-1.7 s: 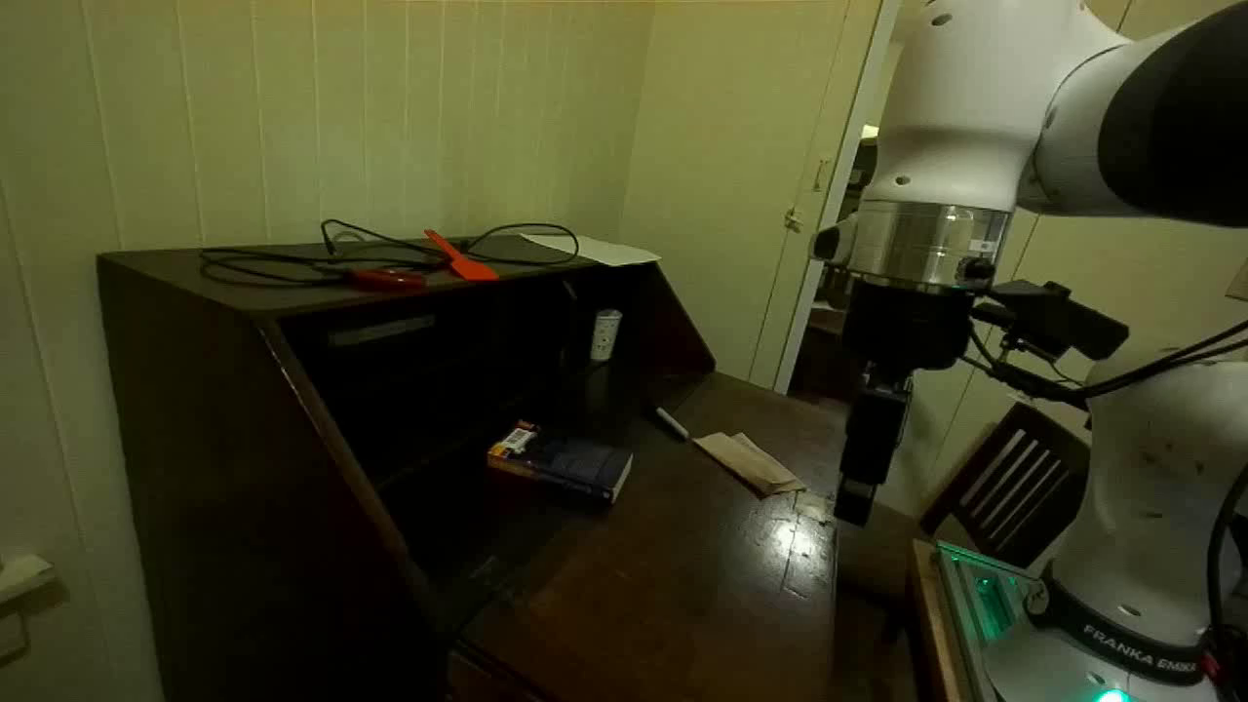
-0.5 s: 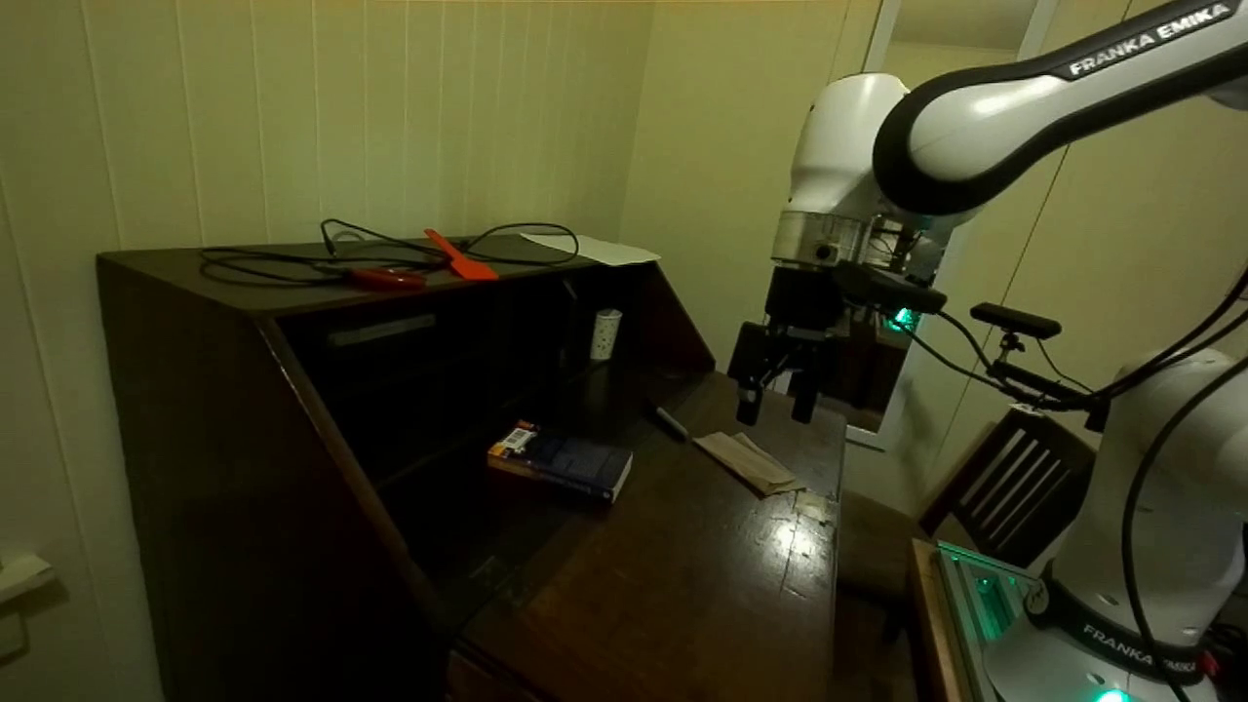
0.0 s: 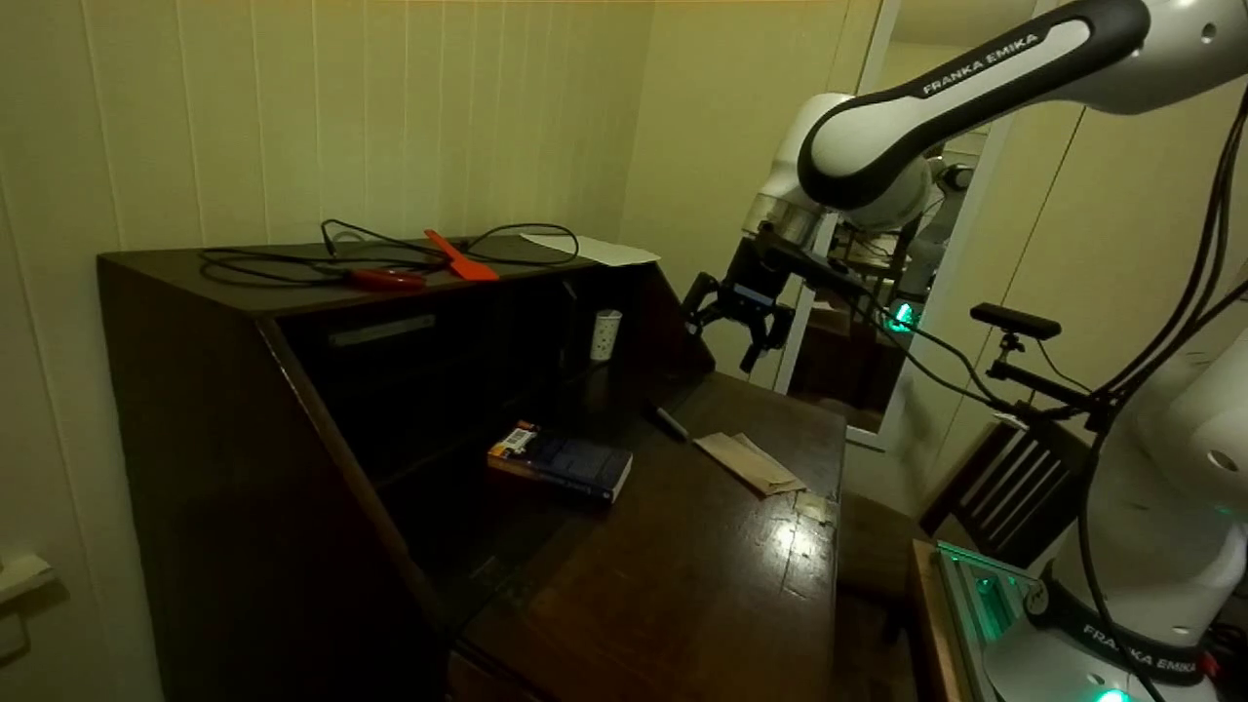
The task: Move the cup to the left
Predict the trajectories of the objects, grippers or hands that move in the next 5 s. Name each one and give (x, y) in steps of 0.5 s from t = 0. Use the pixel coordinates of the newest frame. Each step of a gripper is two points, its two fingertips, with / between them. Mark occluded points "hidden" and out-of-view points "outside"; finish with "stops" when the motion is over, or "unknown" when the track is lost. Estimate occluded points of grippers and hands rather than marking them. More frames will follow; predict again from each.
gripper: (744, 369)/(691, 352) (734, 348)/(684, 327) (727, 339)/(678, 315) (695, 309)/(655, 281) (679, 306)/(643, 282) (678, 313)/(644, 292) (677, 310)/(643, 288) (674, 322)/(642, 300) (664, 324)/(633, 302) (658, 329)/(629, 307) (651, 327)/(624, 304)

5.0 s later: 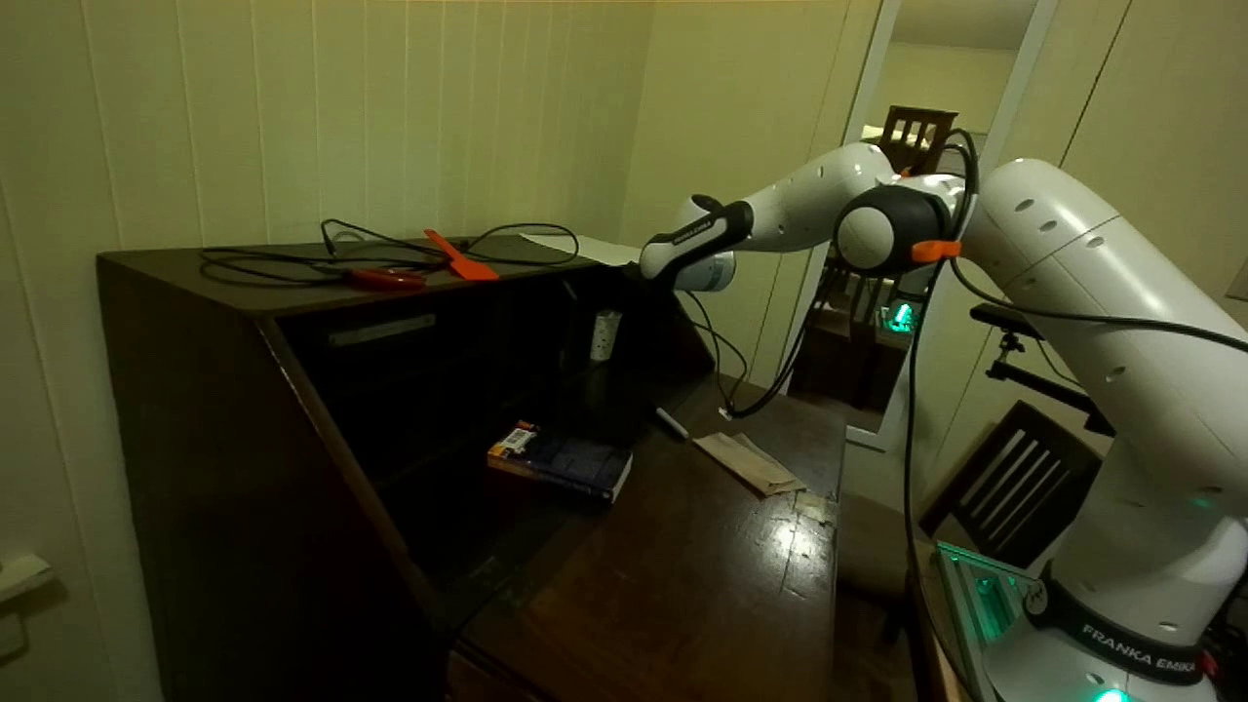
white patterned paper cup: (605, 335) (605, 335) (605, 335) (610, 334) (621, 337) (638, 333) stops
gripper: (651, 327)/(624, 304) (641, 329)/(619, 311) (637, 332)/(617, 316) (632, 335)/(626, 330) (640, 333)/(639, 333) (658, 329)/(657, 329) (665, 330)/(664, 329) (662, 327)/(661, 327) (659, 330)/(657, 329) (661, 326)/(646, 317) (662, 329)/(642, 316)

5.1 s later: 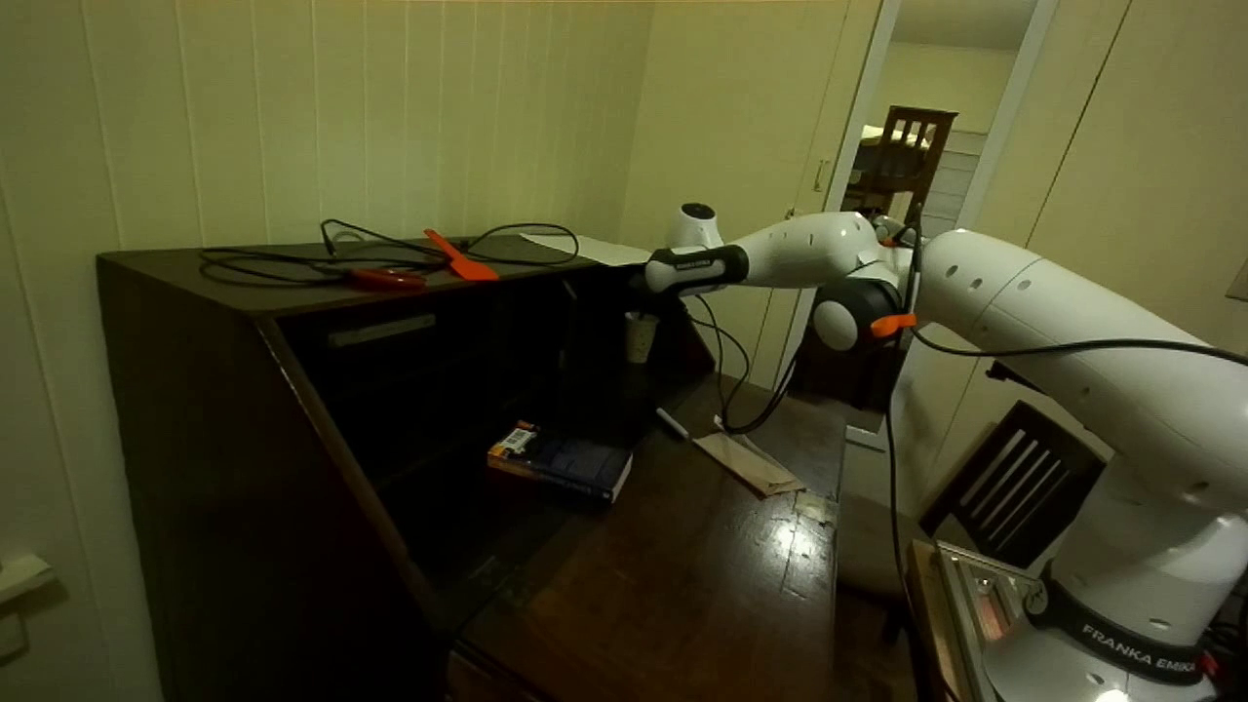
white patterned paper cup: (640, 337) (634, 333) (634, 320) (630, 322) (627, 323) (632, 328) (642, 338) (650, 350) (645, 360) (623, 367) (606, 376)
gripper: (660, 329)/(643, 317) (652, 325)/(650, 323) (653, 313)/(652, 313) (649, 311)/(648, 311) (645, 313)/(644, 312) (650, 316)/(649, 315) (658, 318)/(657, 318) (665, 334)/(664, 334) (658, 341)/(657, 341) (634, 347)/(633, 347) (603, 357)/(602, 357)

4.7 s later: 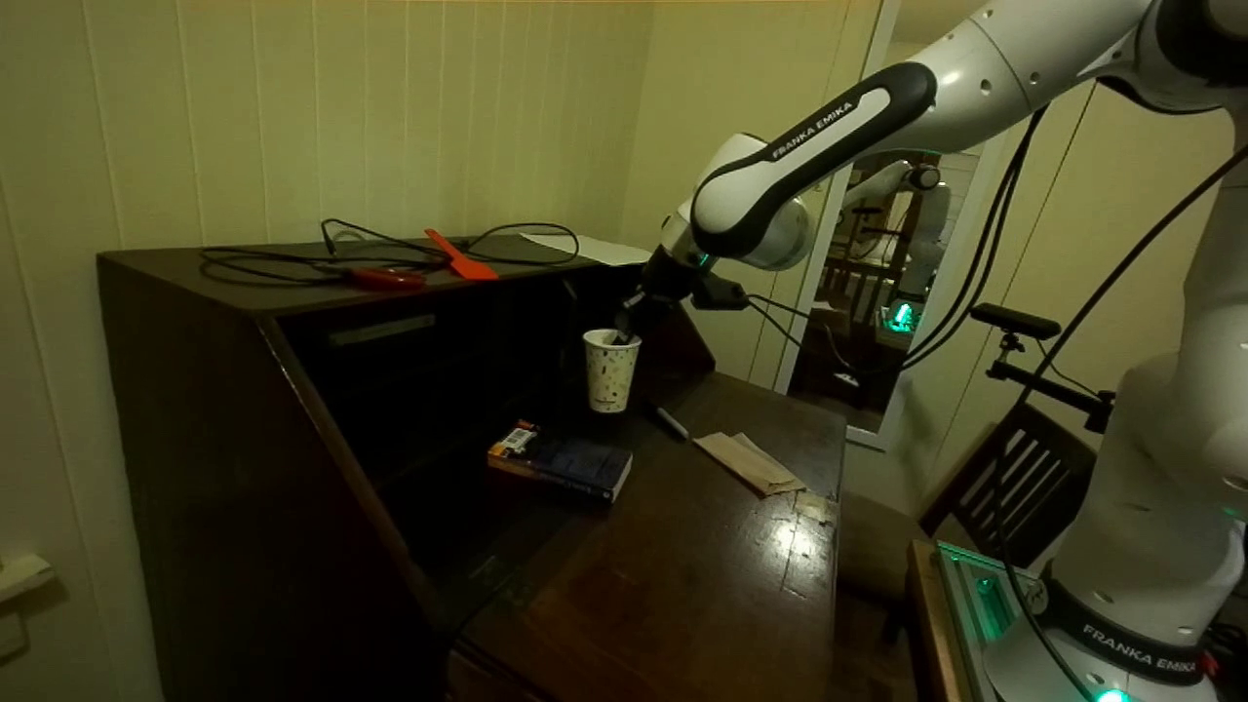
white patterned paper cup: (610, 371) (602, 381) (594, 392) (586, 403) (579, 415) (562, 423) (545, 417) (529, 398) (505, 393) (489, 391) (488, 395)
dark blue paperback book: (560, 464) (560, 464) (560, 464) (559, 465) (556, 474) (540, 489) (530, 499) stops
gripper: (619, 348)/(618, 348) (591, 366)/(590, 366) (592, 362)/(591, 362) (596, 381)/(596, 382) (587, 395)/(587, 395) (568, 402)/(567, 402) (555, 396)/(554, 396) (540, 373)/(539, 373) (517, 369)/(516, 369) (503, 370)/(502, 369) (505, 375)/(504, 375)

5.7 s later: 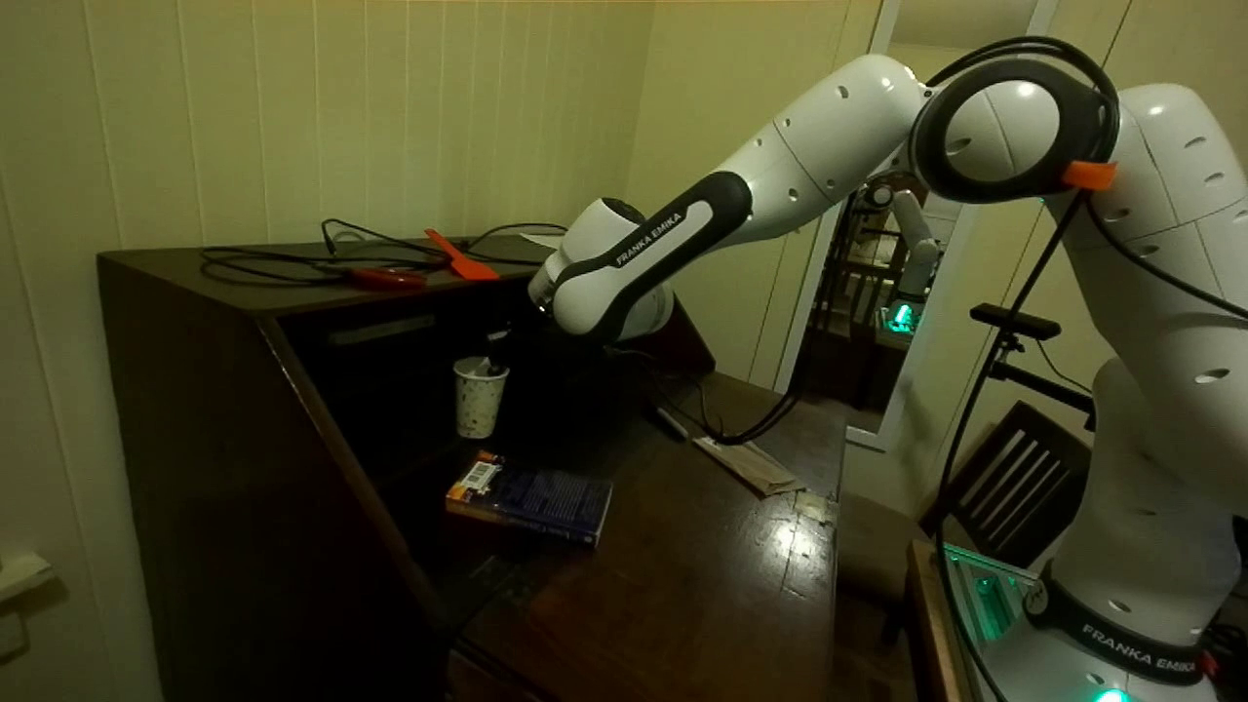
gripper: (499, 375)/(492, 375) (513, 367)/(482, 365) (532, 359)/(489, 358) (553, 352)/(513, 356) (577, 358)/(542, 369) (575, 386)/(552, 396) (544, 410)/(538, 412) (514, 408)/(514, 408) (497, 403)/(497, 404) (486, 401)/(485, 401) (470, 397)/(470, 397)

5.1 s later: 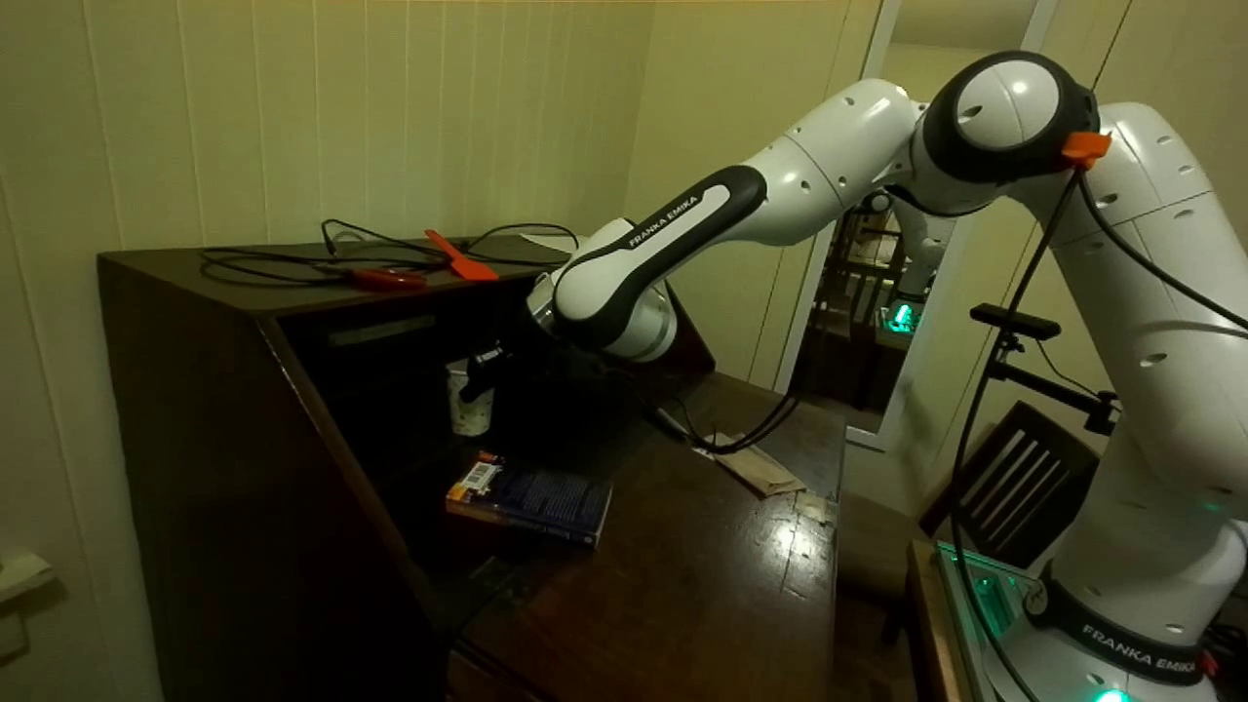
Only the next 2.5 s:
gripper: (466, 396)/(466, 396) (455, 392)/(455, 392) (467, 392)/(467, 392) (516, 388)/(516, 388) (548, 379)/(544, 382) (584, 364)/(566, 376)

